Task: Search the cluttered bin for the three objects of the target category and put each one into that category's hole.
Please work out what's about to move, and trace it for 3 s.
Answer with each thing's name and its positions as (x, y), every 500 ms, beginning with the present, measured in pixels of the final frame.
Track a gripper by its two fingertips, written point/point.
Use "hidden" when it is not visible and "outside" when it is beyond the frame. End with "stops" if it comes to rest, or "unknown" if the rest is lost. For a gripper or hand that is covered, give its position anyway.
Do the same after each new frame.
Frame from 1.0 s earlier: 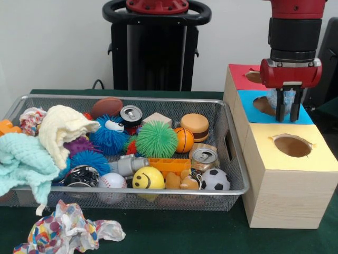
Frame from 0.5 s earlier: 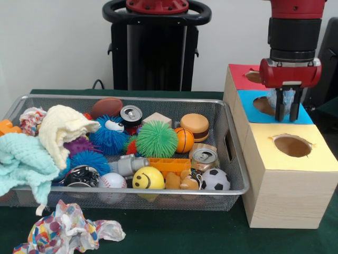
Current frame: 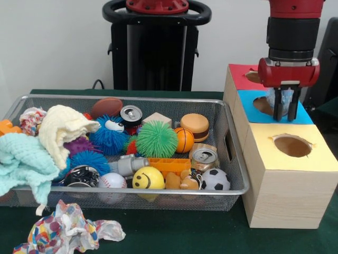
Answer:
crumpled blue plastic wrapper: (279, 100) (275, 97) (273, 98) (273, 97) (271, 96) (268, 100) hidden
gripper: (282, 120)/(277, 120) (276, 116)/(271, 116) (277, 112)/(259, 112) (276, 111)/(257, 111) (275, 108)/(257, 108) (269, 96)/(249, 96) (267, 89)/(246, 88)

